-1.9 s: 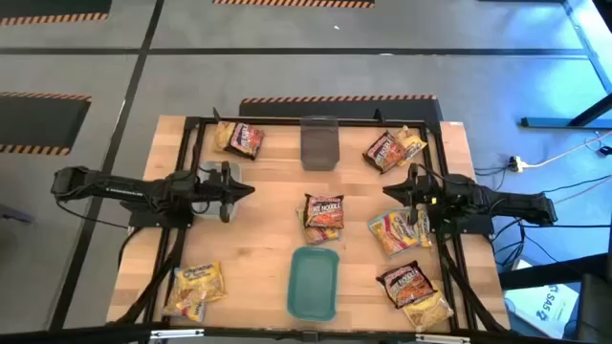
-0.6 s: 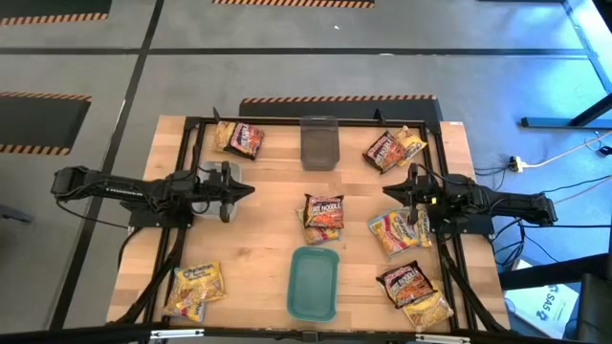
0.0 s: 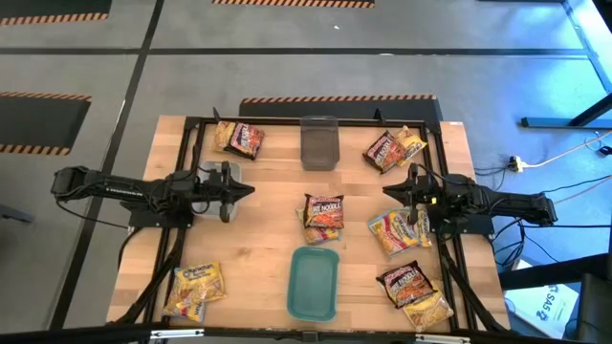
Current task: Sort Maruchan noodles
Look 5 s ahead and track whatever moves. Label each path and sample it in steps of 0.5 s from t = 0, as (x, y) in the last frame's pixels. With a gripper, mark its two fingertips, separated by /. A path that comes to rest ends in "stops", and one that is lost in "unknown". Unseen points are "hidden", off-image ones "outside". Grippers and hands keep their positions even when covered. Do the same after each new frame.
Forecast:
black and red noodle packet: (324, 211) (324, 211) (324, 211) (324, 211) (324, 211) (324, 211) (324, 211) (325, 211) (328, 209) (331, 205) (334, 202)
robot's left gripper: (255, 189)/(255, 190) (243, 172)/(243, 173) (263, 165)/(263, 166) (284, 176)/(284, 177) (288, 191)/(289, 192) (292, 202)/(292, 202) (305, 210)/(306, 211) (312, 213)/(312, 214) (317, 212)/(317, 213) stops
robot's right gripper: (382, 192)/(383, 191) (383, 191)/(383, 190) (384, 176)/(384, 174) (366, 180)/(366, 178) (350, 200)/(354, 190) (338, 211)/(344, 200) (336, 216)/(341, 208) (330, 219)/(334, 210) (327, 217)/(328, 208) stops

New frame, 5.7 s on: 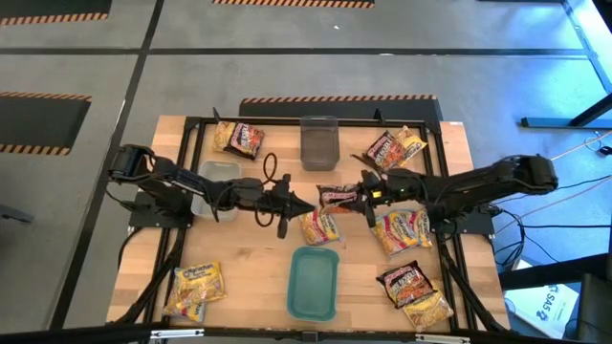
black and red noodle packet: (338, 198) (346, 190) (339, 184) (320, 185) (318, 187) (316, 188) (315, 190) stops
robot's left gripper: (315, 208)/(315, 209) (315, 191)/(316, 198) (316, 183)/(317, 197) (316, 184)/(317, 199) (316, 188)/(317, 200) (316, 190)/(316, 198) (315, 193)/(315, 202) stops
robot's right gripper: (339, 204)/(339, 198) (346, 197)/(345, 190) (338, 193)/(337, 186) (318, 194)/(317, 187) (313, 195)/(312, 188) (313, 198)/(312, 186) (333, 199)/(333, 183) (325, 194)/(324, 178) (312, 200)/(311, 184) stops

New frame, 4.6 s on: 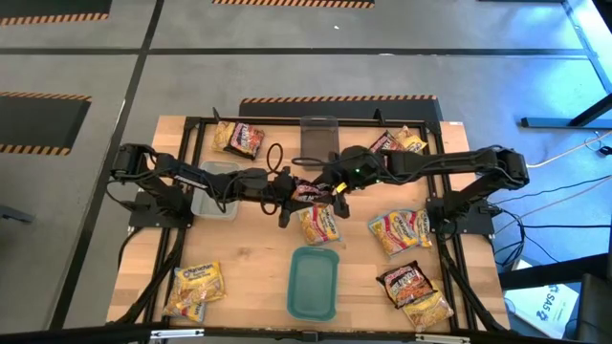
black and red noodle packet: (314, 192) (313, 192) (312, 193) (311, 193) (310, 192) (312, 178) (318, 142) (322, 114) (320, 117) (318, 119) (317, 123)
robot's left gripper: (313, 195)/(314, 204) (313, 194)/(313, 203) (313, 194)/(313, 203) (313, 193)/(313, 203) (313, 192)/(313, 202) (294, 188)/(295, 201) (290, 187)/(292, 200) (291, 182)/(292, 194) stops
robot's right gripper: (313, 202)/(312, 186) (313, 201)/(313, 183) (316, 198)/(314, 178) (309, 204)/(309, 186) (308, 197)/(308, 191) (318, 185)/(318, 179) (325, 137)/(326, 130) (325, 113)/(326, 108) (325, 124)/(326, 119) (322, 128)/(322, 123) (318, 126)/(319, 121)

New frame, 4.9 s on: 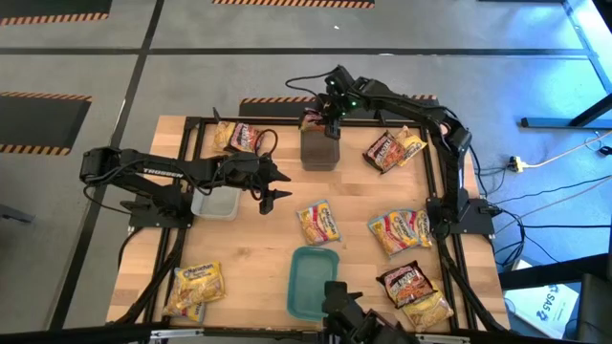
black and red noodle packet: (317, 121) (320, 128) (322, 133) stops
robot's left gripper: (291, 181)/(291, 194) (291, 182)/(291, 194) (291, 182)/(292, 194) (291, 182)/(292, 194) (291, 182)/(292, 194) (293, 179)/(294, 192) (296, 190)/(298, 202) (299, 203)/(302, 215) (299, 210)/(301, 221) (298, 204)/(299, 216) (276, 182)/(279, 193)
robot's right gripper: (317, 123)/(318, 118) (320, 133)/(320, 128) (321, 134)/(322, 129) (323, 135)/(325, 126) (325, 130)/(327, 119) (332, 141)/(334, 129) (339, 182)/(340, 169) (335, 203)/(338, 195) (333, 217)/(335, 210) (332, 208)/(331, 200) (333, 205)/(333, 194)

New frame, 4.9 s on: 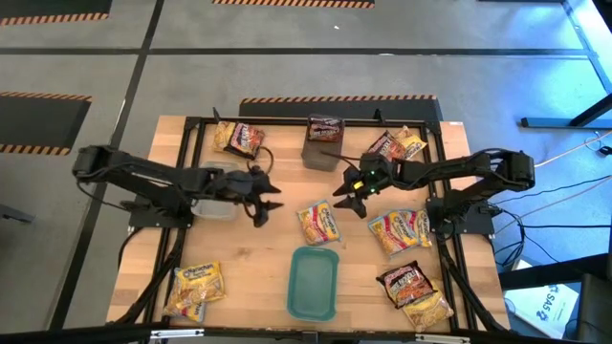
black and red noodle packet: (245, 140) (245, 140) (245, 140) (245, 140) (248, 143) (255, 147) (264, 151) (272, 155) (278, 156) (284, 156) (290, 156)
robot's left gripper: (280, 191)/(283, 203) (263, 139)/(271, 149) (238, 116)/(252, 124) (231, 130)/(245, 134) (236, 136)/(248, 139) (249, 140)/(257, 143) (262, 149)/(267, 152) (258, 141)/(267, 146) (262, 154)/(273, 157) (277, 156)/(282, 158) (279, 155)/(282, 156)
robot's right gripper: (333, 207)/(333, 197) (335, 186)/(336, 175) stops

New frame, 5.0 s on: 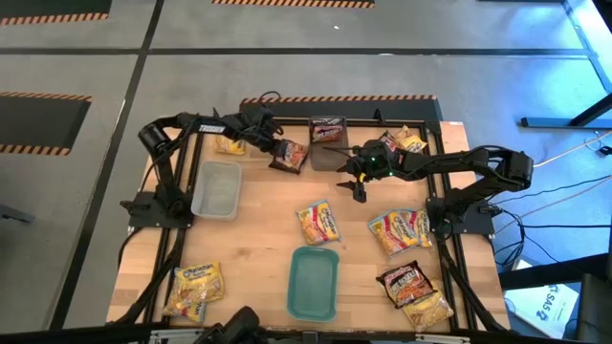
black and red noodle packet: (290, 156) (290, 158) (291, 164) (296, 175) (300, 182) (303, 185) (306, 182) (313, 173) (324, 160) stops
robot's left gripper: (279, 155)/(282, 156) (280, 154)/(280, 154) (285, 161)/(285, 161) (288, 169)/(288, 169) (292, 178)/(292, 178) (295, 177)/(295, 177) (298, 175)/(298, 176) (283, 163)/(286, 171) (274, 151)/(279, 158) (273, 145)/(280, 154) (279, 151)/(286, 162)
robot's right gripper: (336, 184)/(337, 173) (336, 183)/(337, 171) (336, 185)/(337, 174) (329, 188)/(329, 175) (315, 184)/(316, 166) (305, 189)/(306, 176) (305, 187)/(305, 182) (315, 183)/(315, 178) (332, 163)/(332, 157) (331, 161)/(331, 155) (325, 163)/(325, 157)

